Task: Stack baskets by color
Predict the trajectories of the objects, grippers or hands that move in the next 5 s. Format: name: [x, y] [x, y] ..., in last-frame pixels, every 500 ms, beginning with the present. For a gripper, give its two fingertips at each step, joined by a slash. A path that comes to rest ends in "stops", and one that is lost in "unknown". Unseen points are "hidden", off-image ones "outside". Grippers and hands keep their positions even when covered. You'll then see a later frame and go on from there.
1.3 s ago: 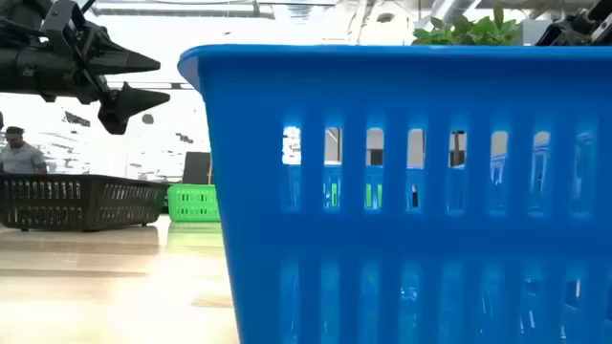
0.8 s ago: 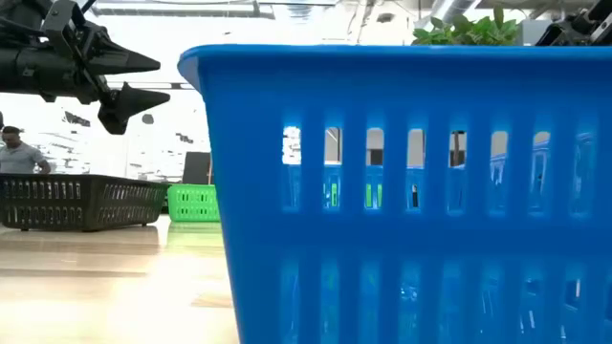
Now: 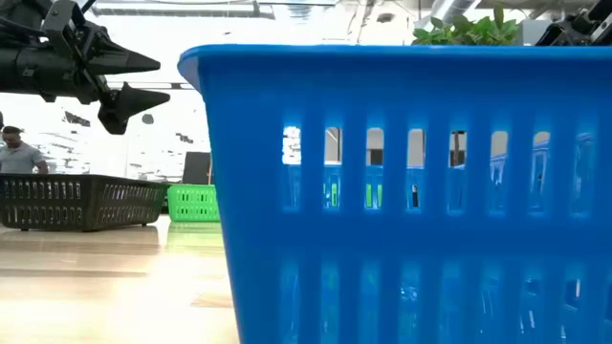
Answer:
robot's left gripper: [169, 96]/[159, 68] [169, 96]/[159, 68] [169, 100]/[163, 65] [169, 107]/[170, 70] [168, 56]/[159, 17] [163, 19]/outside [86, 56]/[114, 30] [81, 73]/[112, 47] [104, 65]/[132, 37] stops
robot's right gripper: [488, 92]/[478, 108] [488, 93]/[478, 108] [488, 93]/[478, 108] [485, 85]/[476, 102] [485, 19]/[477, 41] [488, 52]/[498, 65] outside outside outside outside outside

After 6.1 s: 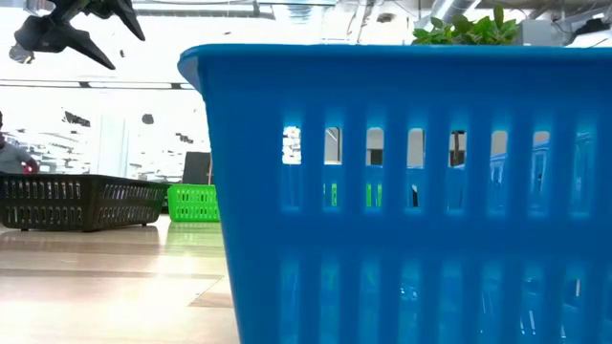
large blue basket: [413, 193] [413, 193] [413, 193] [411, 193] [404, 193] [404, 193] [404, 193] [404, 193] [332, 192] [243, 192] [189, 191]
robot's right gripper: outside outside outside outside outside outside/[610, 202] outside outside outside [533, 66]/[533, 68] [499, 142]/[500, 143]

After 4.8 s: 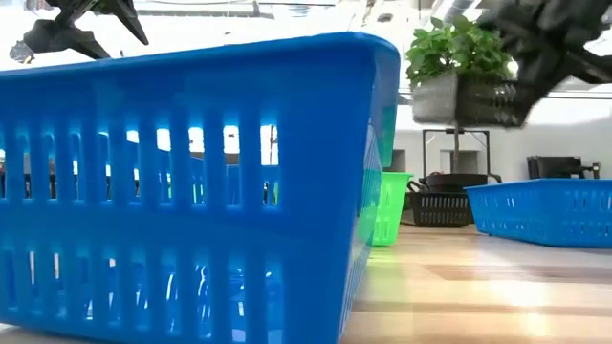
black basket: [471, 100] [451, 134] [431, 167] [431, 182] [433, 191] [434, 201] stops
blue basket: [549, 212] [549, 212] [549, 212] [549, 212] [549, 212] [549, 212] [549, 212] [549, 212] [534, 187] [451, 141] [358, 128]
robot's right gripper: [509, 131]/[510, 132] [475, 161]/[476, 161] [451, 182]/[451, 182] [451, 197]/[454, 197] [446, 195]/[458, 199] [478, 165]/[504, 173] [589, 171]/outside [606, 221]/outside outside [483, 128]/[484, 128] [371, 155]/[371, 155]

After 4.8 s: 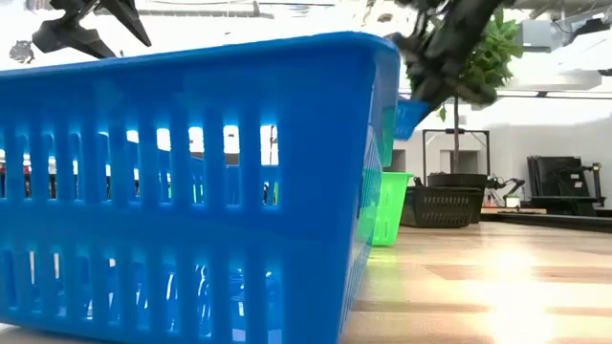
robot's right gripper: [400, 137]/[401, 138] [361, 184]/[362, 184] [358, 196]/[362, 198] [362, 186]/[370, 190] [329, 155]/[336, 160] [308, 152]/[326, 165] [299, 168]/[313, 175] [303, 157]/[311, 161] [316, 156]/[317, 156] [327, 131]/[327, 131] [332, 129]/[332, 129]

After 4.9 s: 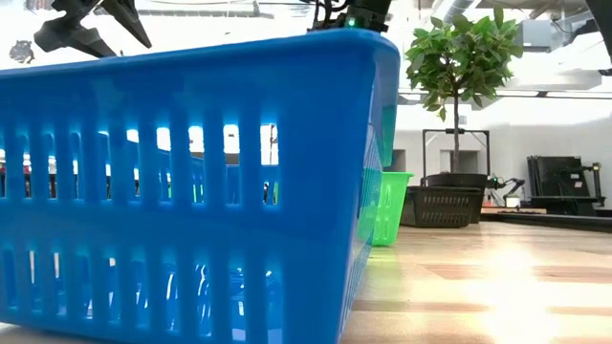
black basket: [434, 205] [443, 205] [443, 205] [445, 205] stops
black basket: [435, 209] [443, 209] [443, 209] [445, 209] stops
blue basket: hidden [338, 179] [344, 163] hidden hidden hidden hidden hidden hidden hidden hidden
robot's right gripper: [332, 128]/[332, 128] [341, 166]/[341, 166] [346, 147]/[346, 147] [349, 161]/[349, 161] [344, 181]/[345, 179] [340, 136]/[349, 130] [384, 158]/[386, 153] [378, 195]/[377, 189] [357, 198]/[360, 196] [313, 188]/[320, 191] [352, 180]/[357, 178]

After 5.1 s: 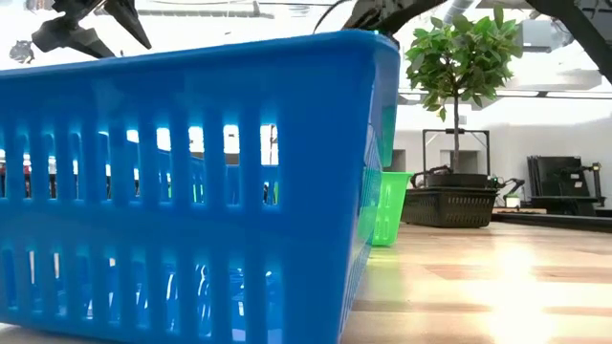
large blue basket: [189, 191] [189, 191] [189, 191] [189, 191] [189, 191] [189, 191] [189, 191] [190, 190] [191, 187] [197, 175] [199, 172]
green basket: [352, 207] [352, 207] [352, 207] [352, 207] [352, 207] [352, 207] [352, 207] [356, 207] [377, 207] [294, 114] [246, 114]
robot's left gripper: [127, 69]/[150, 51] [127, 68]/[152, 50] [127, 69]/[152, 50] [127, 68]/[152, 49] [127, 68]/[153, 49] [127, 69]/[152, 49] [121, 73]/[147, 52] [123, 72]/[146, 53] [123, 72]/[145, 52] [123, 71]/[144, 52] [115, 59]/[135, 34]
robot's right gripper: [363, 187]/[367, 185] [341, 197]/[345, 195] [323, 190]/[331, 191] [346, 193]/[353, 192] [338, 202]/[343, 200] [343, 184]/[348, 182] [379, 127]/[389, 133] [350, 161]/[385, 174] [375, 233]/[394, 234] [303, 138]/[304, 138] [246, 120]/[246, 121]

